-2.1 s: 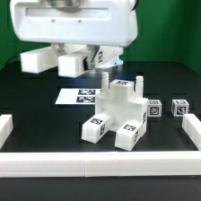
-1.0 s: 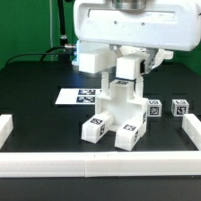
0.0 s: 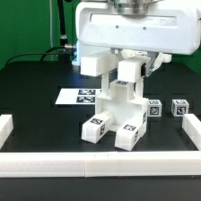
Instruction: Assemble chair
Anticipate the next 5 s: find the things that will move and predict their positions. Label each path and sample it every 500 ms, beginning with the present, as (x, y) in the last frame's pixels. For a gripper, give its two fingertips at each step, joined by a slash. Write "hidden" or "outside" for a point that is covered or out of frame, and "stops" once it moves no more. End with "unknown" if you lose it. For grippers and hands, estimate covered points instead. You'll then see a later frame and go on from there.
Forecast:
white chair backrest: (130, 62) (129, 64) (129, 65) (129, 65) (129, 65) (129, 66) (129, 67) (130, 67) (131, 68) (133, 68) (133, 72)
white chair seat with legs: (117, 115) (117, 115) (117, 115) (117, 115) (117, 115) (118, 115) (118, 115) (118, 115) (119, 115) (122, 115) (122, 114)
gripper: (126, 73)/(141, 75) (125, 74)/(141, 76) (125, 76)/(141, 78) (125, 76)/(141, 78) (126, 76)/(142, 78) (126, 77)/(141, 79) (126, 79)/(141, 81) (126, 78)/(141, 80) (127, 79)/(143, 81) (130, 79)/(146, 81) (130, 83)/(146, 85)

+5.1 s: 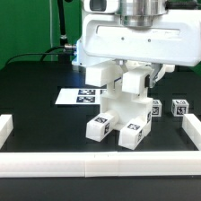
white chair backrest: (133, 72) (133, 74) (131, 81) (128, 86) (127, 86) stops
white chair seat with legs: (122, 114) (122, 114) (120, 113) (117, 113) stops
gripper: (130, 84)/(146, 86) (130, 86)/(145, 88) (128, 93)/(143, 95) (125, 99)/(140, 102) (124, 99)/(140, 102) (113, 98)/(147, 104) (112, 97)/(146, 103) (114, 71)/(151, 74) (116, 63)/(153, 65) (109, 63)/(145, 59) (107, 67)/(138, 59)

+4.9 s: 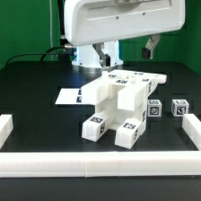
white chair backrest: (126, 86) (126, 86) (126, 86) (126, 86) (126, 86) (126, 86) (127, 86) (131, 88) (135, 89) (142, 93) (148, 97)
white chair seat with legs: (117, 114) (117, 114) (117, 114) (117, 114) (117, 114) (117, 114) (116, 114) (116, 114) (118, 116) (123, 120) (128, 126)
gripper: (109, 66)/(142, 59) (95, 65)/(119, 58) (90, 68)/(115, 61) (79, 74)/(101, 66) (75, 81)/(96, 73) (81, 90)/(102, 82) (88, 88)/(110, 80) (91, 88)/(114, 80) (96, 89)/(122, 83) (99, 93)/(127, 87) (103, 100)/(132, 95)

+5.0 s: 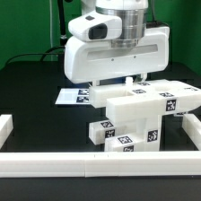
white chair backrest: (148, 97) (155, 100) (158, 101) stops
white chair seat with legs: (128, 126) (134, 129) (137, 130) stops
gripper: (103, 100)/(132, 95) (113, 103)/(144, 98) (111, 103)/(142, 98) (119, 91)/(148, 88) (135, 90)/(165, 87) (148, 87)/(178, 86) (156, 88)/(186, 88) (163, 96)/(192, 96) (161, 104)/(190, 104) (161, 104)/(190, 103) (165, 99)/(195, 98)

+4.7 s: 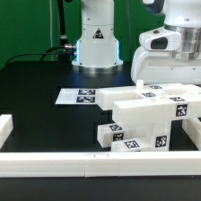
gripper: (161, 102)/(190, 102) (168, 99)/(198, 98) (172, 104)/outside (171, 107)/(199, 107) (171, 108)/(199, 108) (173, 110)/(199, 109) (169, 110)/(197, 110) (167, 111)/(194, 110) (175, 111)/(186, 110) (175, 107)/(186, 106) (176, 65)/(188, 65)

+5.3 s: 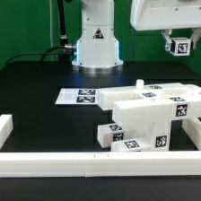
white cube nut with markers: (180, 47) (165, 50) (162, 48) (162, 64) (159, 68) (162, 80) (163, 83) (164, 85) (162, 85) (161, 87) (161, 87)
gripper: (173, 51)/(186, 50) (156, 53)/(170, 52) (154, 53)/(167, 52) (154, 67)/(168, 65) (150, 72)/(164, 70) (152, 84)/(166, 82) (154, 89)/(167, 86) (154, 90)/(168, 88) (153, 91)/(167, 88) (152, 92)/(166, 90) (152, 92)/(166, 90)

